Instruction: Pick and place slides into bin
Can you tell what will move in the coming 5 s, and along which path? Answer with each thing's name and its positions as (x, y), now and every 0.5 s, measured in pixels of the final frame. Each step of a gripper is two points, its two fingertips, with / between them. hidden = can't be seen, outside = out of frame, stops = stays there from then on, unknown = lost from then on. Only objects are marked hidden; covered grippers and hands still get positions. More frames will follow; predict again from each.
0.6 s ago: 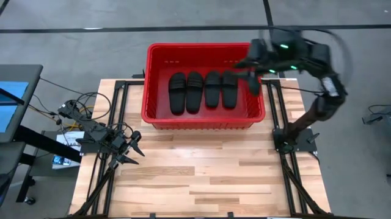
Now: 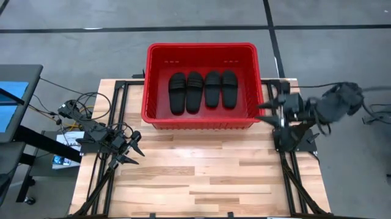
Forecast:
robot's right gripper: (254, 116)/(254, 108) (267, 158)/(263, 150) (272, 173)/(266, 166) (262, 167)/(257, 161) (258, 165)/(253, 159) (265, 161)/(260, 156) (263, 160)/(258, 155) (254, 155)/(250, 150) stops

